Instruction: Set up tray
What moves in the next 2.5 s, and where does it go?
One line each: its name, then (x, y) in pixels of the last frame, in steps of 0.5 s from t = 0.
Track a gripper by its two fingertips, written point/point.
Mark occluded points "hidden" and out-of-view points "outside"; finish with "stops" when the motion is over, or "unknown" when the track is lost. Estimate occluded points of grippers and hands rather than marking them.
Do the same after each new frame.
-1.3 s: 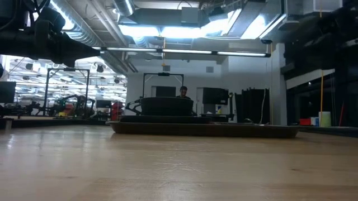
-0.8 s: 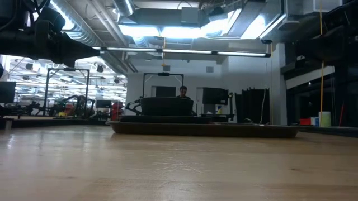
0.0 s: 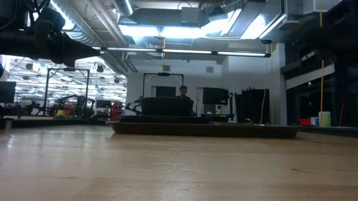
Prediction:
robot's right gripper: (305, 35)/(304, 36) (321, 28)/(320, 29) stops

